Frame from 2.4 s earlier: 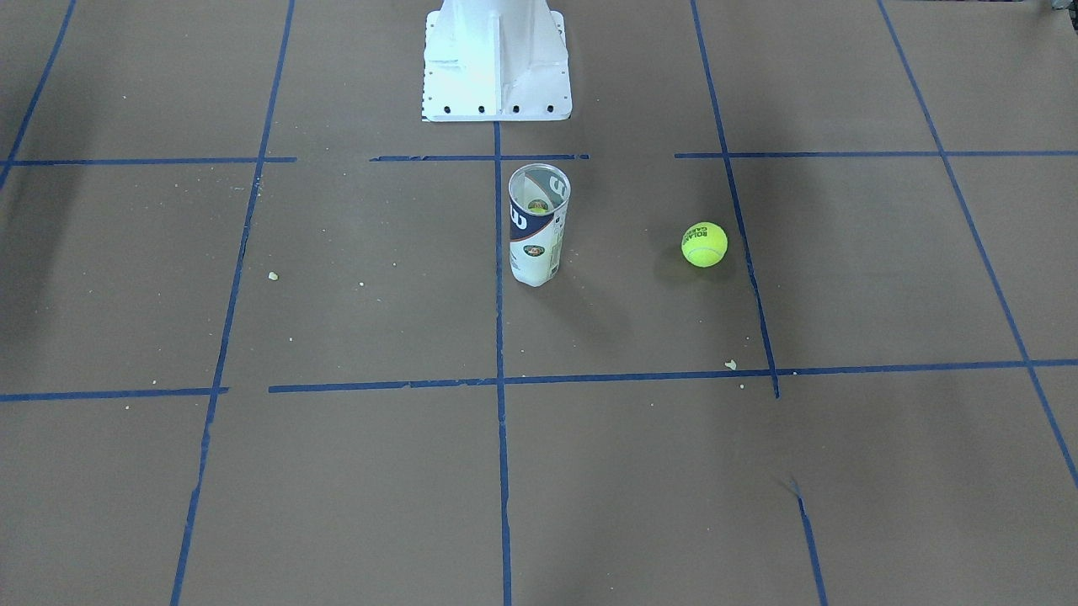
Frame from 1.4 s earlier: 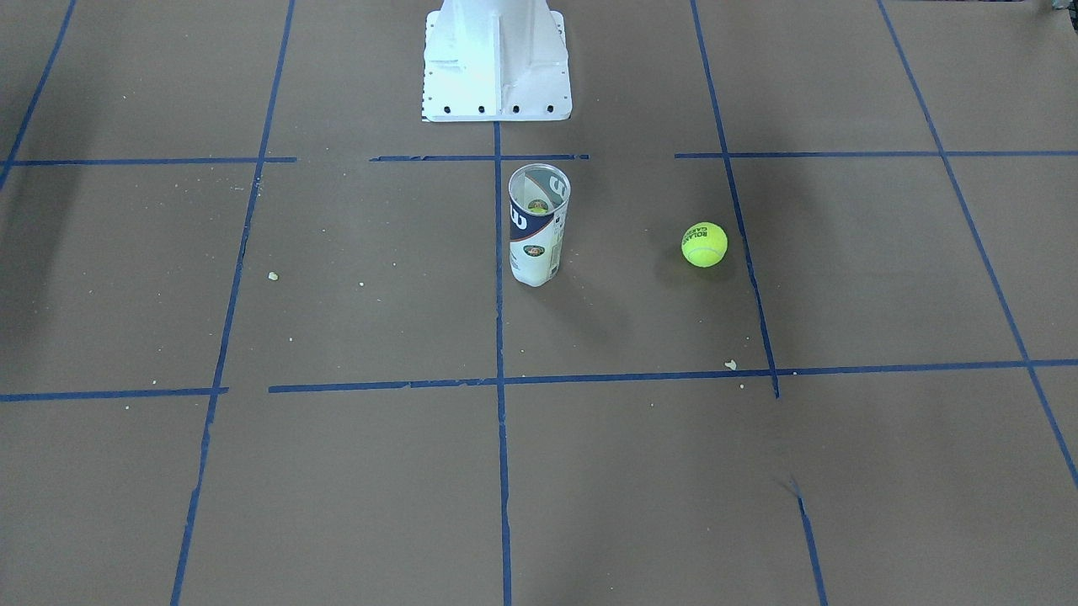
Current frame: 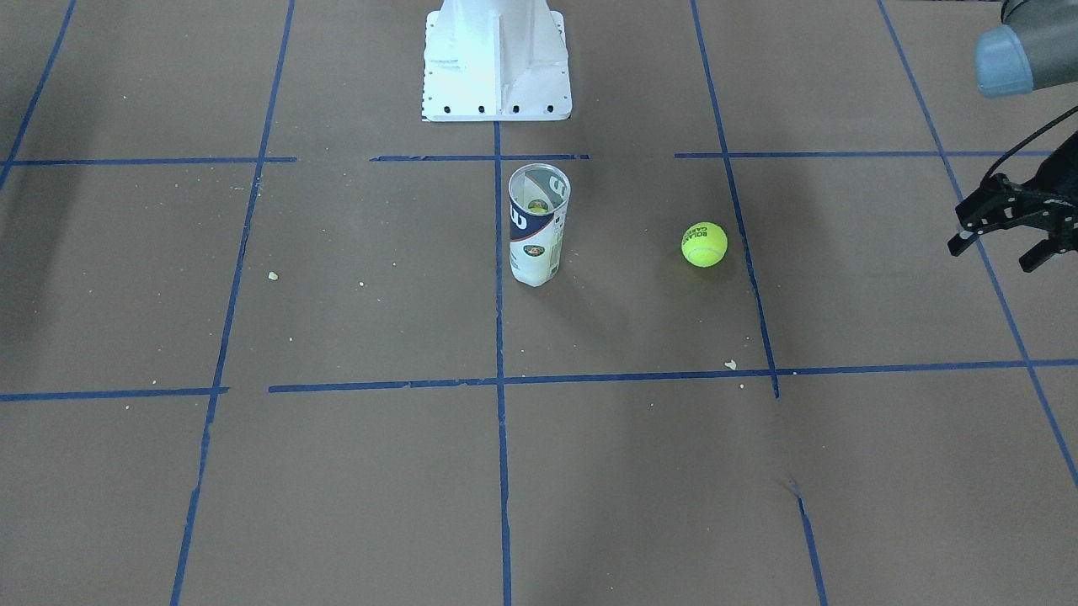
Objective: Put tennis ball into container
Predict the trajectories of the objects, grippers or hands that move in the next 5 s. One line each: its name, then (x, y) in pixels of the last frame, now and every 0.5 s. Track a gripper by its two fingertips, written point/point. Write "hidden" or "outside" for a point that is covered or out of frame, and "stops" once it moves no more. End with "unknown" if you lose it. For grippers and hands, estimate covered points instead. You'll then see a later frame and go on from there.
yellow-green tennis ball: (704, 244) (704, 244) (704, 244) (704, 244) (704, 241) (703, 235) (702, 228) (664, 203) (620, 176) (580, 163) (553, 172)
robot's left gripper: (1022, 269)/(955, 254) (883, 249)/(822, 241) (781, 245)/(725, 243) (740, 246)/(687, 247) (731, 249)/(678, 250) (722, 248)/(675, 250) (715, 235)/(677, 236) (731, 207)/(688, 208) (669, 166)/(620, 169) (589, 168)/(541, 176) (572, 170)/(524, 179)

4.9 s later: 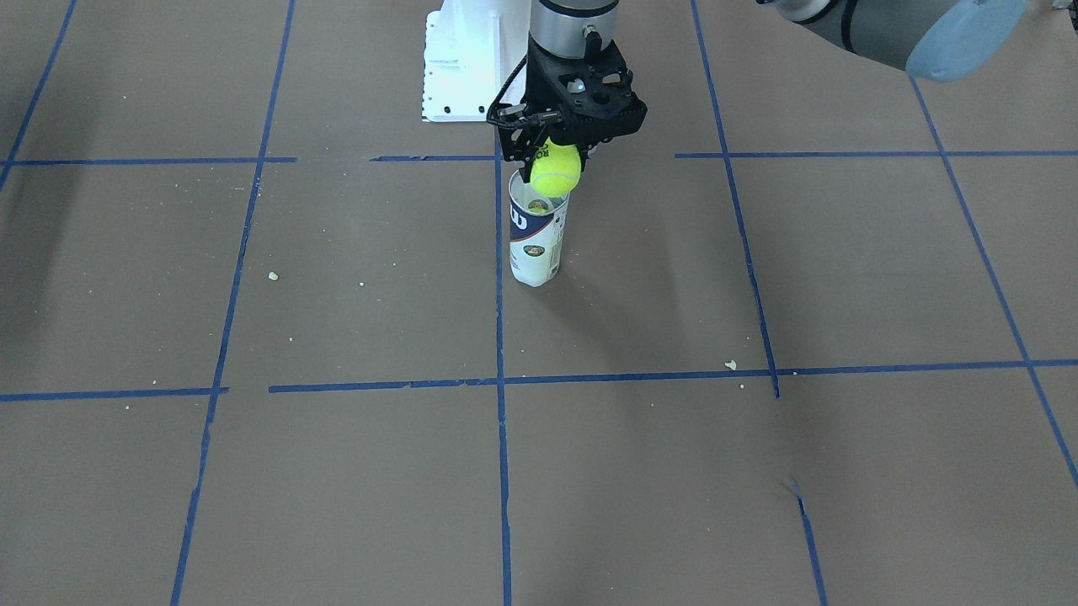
yellow-green tennis ball: (554, 168) (549, 180) (543, 192) (538, 203) stops
robot's left gripper: (574, 170)/(527, 179) (577, 166)/(517, 177) (588, 162)/(518, 172) (695, 209)/(618, 205) (948, 272)/(861, 255) outside/(1052, 271) outside/(1076, 265) outside/(1060, 246) outside outside outside

